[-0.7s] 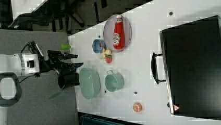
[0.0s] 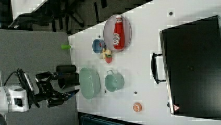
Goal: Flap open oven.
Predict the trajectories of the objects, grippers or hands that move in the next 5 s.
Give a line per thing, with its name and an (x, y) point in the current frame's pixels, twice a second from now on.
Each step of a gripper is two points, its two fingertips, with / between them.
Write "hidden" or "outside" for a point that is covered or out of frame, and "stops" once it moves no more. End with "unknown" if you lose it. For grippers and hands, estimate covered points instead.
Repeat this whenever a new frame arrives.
robot gripper: (70, 74)/(79, 90) (79, 78)/(82, 85) (92, 79)/(94, 82) (118, 75)/(121, 77) (137, 72)/(140, 73) (150, 70)/(153, 71) (159, 69)/(162, 70) (155, 68)/(158, 69) (152, 68)/(154, 68) (149, 68)/(151, 68) (147, 68)/(148, 68)

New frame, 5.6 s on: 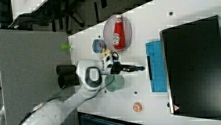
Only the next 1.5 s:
robot gripper: (144, 68)/(145, 68) (119, 74)/(120, 73) (94, 80)/(95, 77) (80, 83)/(82, 80)

